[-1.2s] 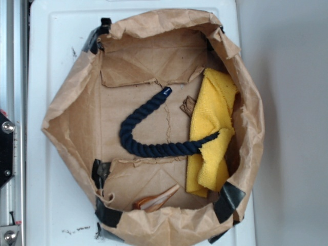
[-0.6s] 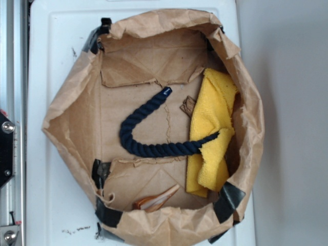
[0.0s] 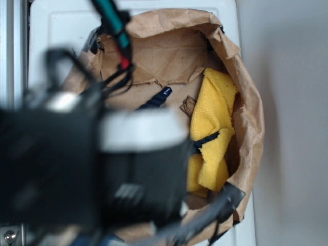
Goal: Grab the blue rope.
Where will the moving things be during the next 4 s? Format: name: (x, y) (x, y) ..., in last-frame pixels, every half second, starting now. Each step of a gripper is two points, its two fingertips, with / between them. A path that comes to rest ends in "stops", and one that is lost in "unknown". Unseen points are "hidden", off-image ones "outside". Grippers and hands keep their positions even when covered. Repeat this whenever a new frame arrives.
black robot gripper: (105, 149)/(138, 190) (147, 110)/(177, 151) (153, 109)/(181, 148) (154, 107)/(180, 143) (142, 104)/(167, 137) (150, 96)/(172, 127) (142, 93)/(163, 123) (146, 100)/(159, 117) (149, 103)/(156, 114)

